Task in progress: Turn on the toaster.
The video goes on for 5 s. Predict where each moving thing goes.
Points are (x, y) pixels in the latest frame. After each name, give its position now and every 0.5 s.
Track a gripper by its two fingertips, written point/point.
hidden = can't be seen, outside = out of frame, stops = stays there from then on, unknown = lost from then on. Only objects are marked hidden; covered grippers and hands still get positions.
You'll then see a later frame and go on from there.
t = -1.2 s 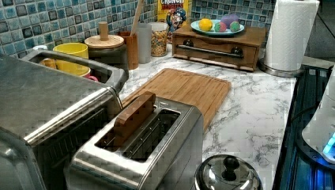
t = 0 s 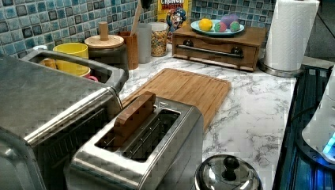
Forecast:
brown toy bread slice: (135, 124) (135, 124) (135, 124) (135, 124) (135, 124) (135, 124) (135, 127) (134, 133) (133, 139) (131, 141) (131, 142)
black robot gripper: outside outside outside (179, 71)/(181, 69) (176, 78)/(178, 76) (175, 88)/(176, 86) (178, 102)/(180, 100) (179, 112)/(180, 110) (176, 119)/(178, 117) (174, 121)/(176, 119) (173, 121)/(175, 119)

